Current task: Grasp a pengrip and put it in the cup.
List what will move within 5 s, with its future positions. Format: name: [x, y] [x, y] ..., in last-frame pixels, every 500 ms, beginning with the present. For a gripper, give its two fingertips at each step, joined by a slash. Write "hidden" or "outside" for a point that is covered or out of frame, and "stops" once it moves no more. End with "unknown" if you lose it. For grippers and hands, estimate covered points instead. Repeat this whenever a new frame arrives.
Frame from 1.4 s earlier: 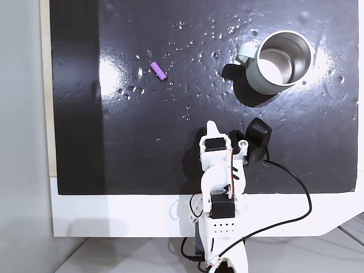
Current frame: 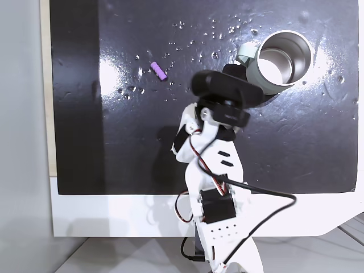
gripper: [195, 103]/[195, 103] [177, 66]/[175, 66] [176, 64]/[163, 72] [161, 62]/[144, 73] [161, 68]/[144, 79] [161, 67]/[146, 76] [162, 69]/[152, 74] [164, 73]/[163, 74] [177, 59]/[177, 59] [240, 38]/[239, 38] [282, 51]/[281, 50]

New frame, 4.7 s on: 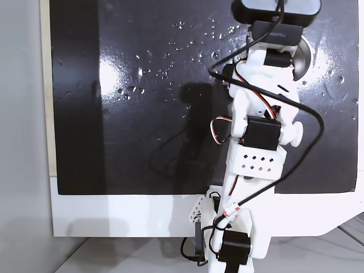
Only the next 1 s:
gripper: [257, 39]/[256, 39] [288, 55]/[287, 55] [287, 54]/[261, 48]

